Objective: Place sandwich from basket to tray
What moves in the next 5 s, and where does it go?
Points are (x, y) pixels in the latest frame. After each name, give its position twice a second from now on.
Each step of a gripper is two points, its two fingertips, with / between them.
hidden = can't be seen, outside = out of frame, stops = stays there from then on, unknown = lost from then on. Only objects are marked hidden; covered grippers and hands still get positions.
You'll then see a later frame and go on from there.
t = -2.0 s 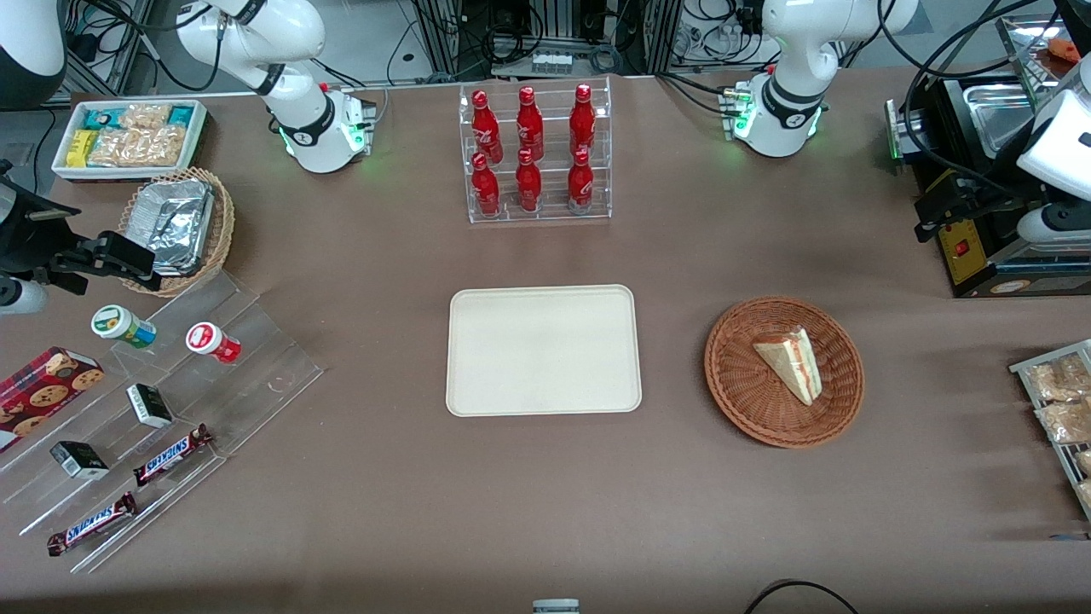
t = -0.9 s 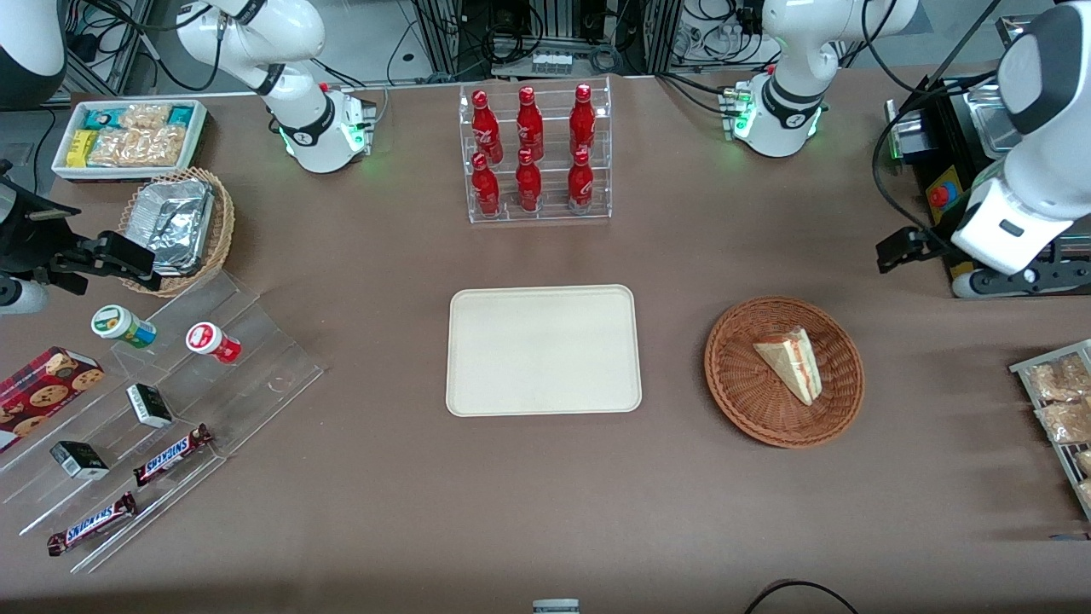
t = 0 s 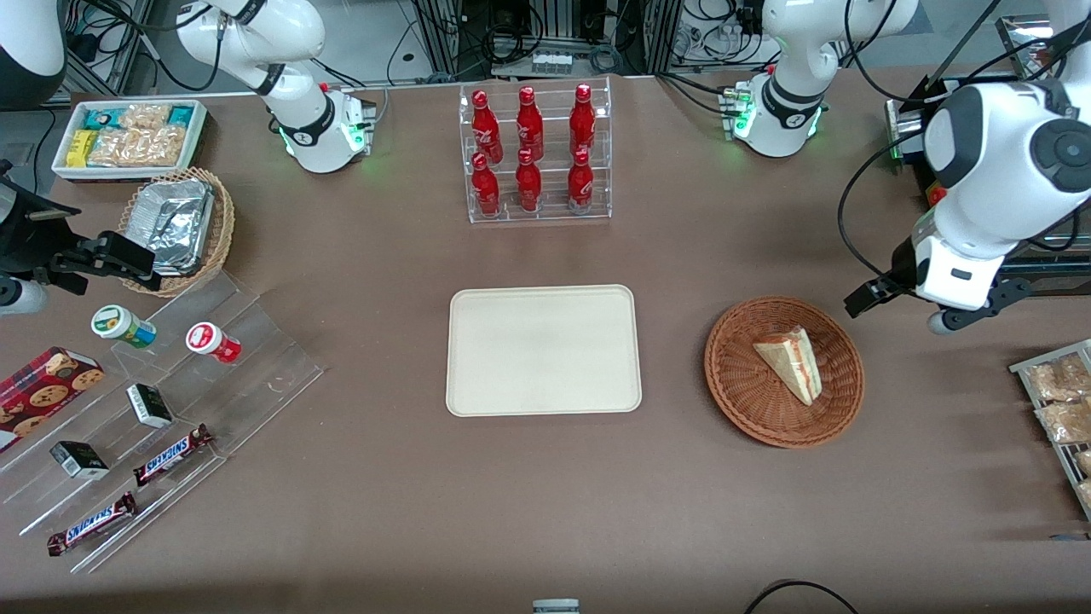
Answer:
triangular sandwich: (791, 363) (791, 363) (791, 363) (791, 363) (791, 363) (791, 363) (791, 363) (789, 363) (795, 362) (793, 362) (755, 362)
gripper: (853, 313)/(899, 289) (829, 325)/(868, 295) (799, 336)/(838, 309) (795, 342)/(834, 315) (788, 355)/(826, 329) (784, 363)/(820, 337) (781, 359)/(805, 343) (785, 353)/(791, 349) (790, 352)/(796, 349) (800, 345)/(807, 342) (757, 339)/(765, 338)

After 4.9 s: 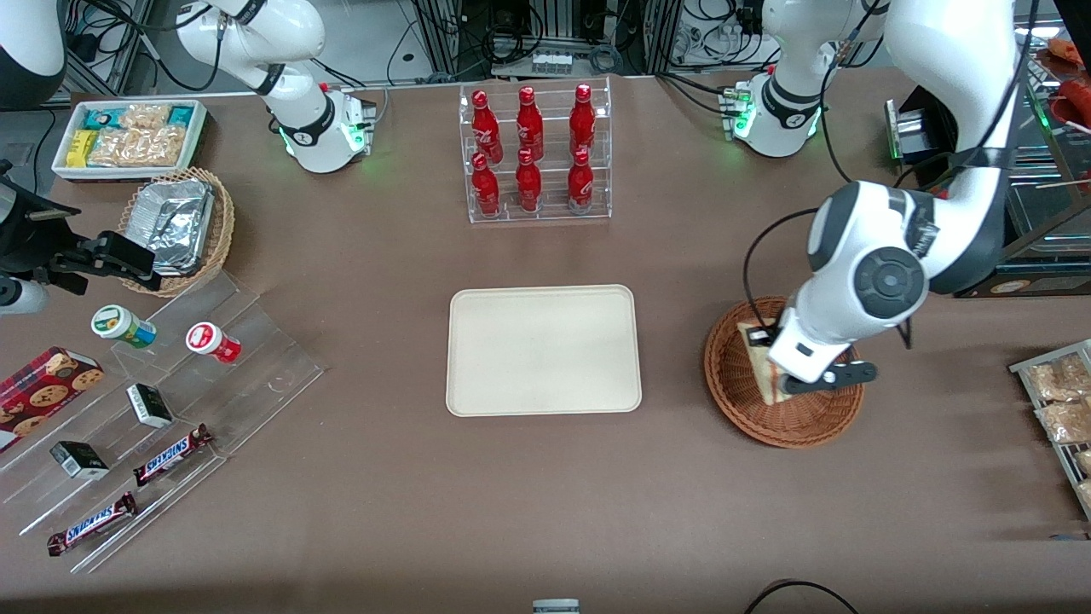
triangular sandwich: (765, 362) (704, 362) (656, 358) (619, 357) (596, 362) (586, 365) (578, 367) (580, 365) (580, 365) hidden hidden
gripper: (767, 341)/(774, 340) (704, 331)/(712, 331) (659, 324)/(665, 325) (625, 327)/(632, 328) (600, 334)/(607, 335) (581, 343)/(588, 344) (581, 349)/(587, 349) (579, 348)/(590, 349) (563, 346)/(605, 349) (561, 350)/(607, 351) (569, 370)/(617, 369)

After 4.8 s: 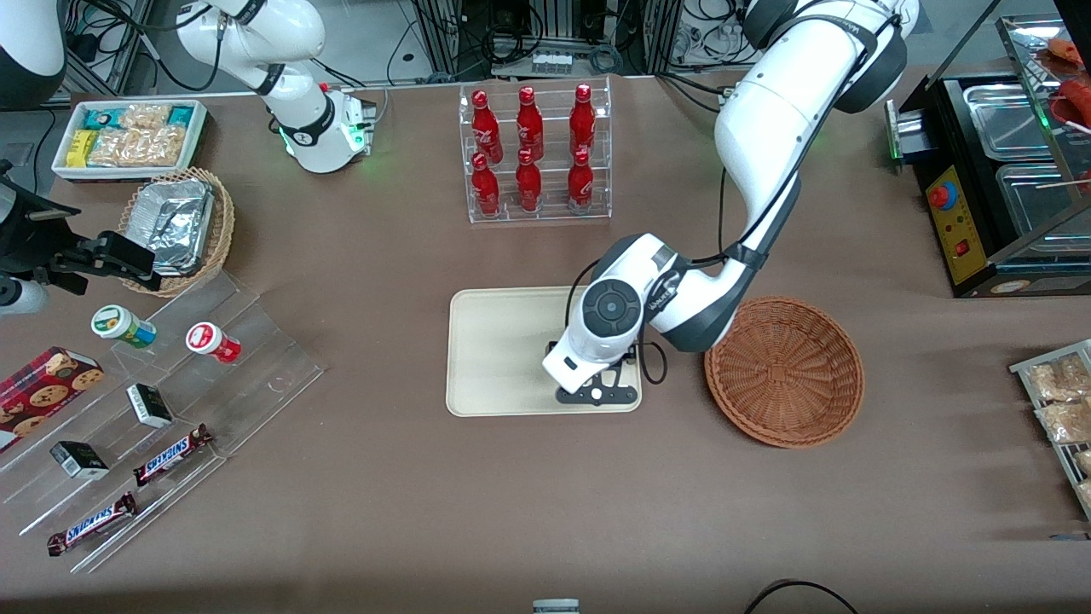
gripper: (564, 362)/(611, 362) (613, 395)/(664, 389) (700, 428)/(753, 412) (811, 427)/(868, 412) (861, 375)/(927, 369) (910, 308)/(985, 308) (915, 254)/(992, 253) (918, 221)/(996, 218) (924, 221)/(1001, 217) stops

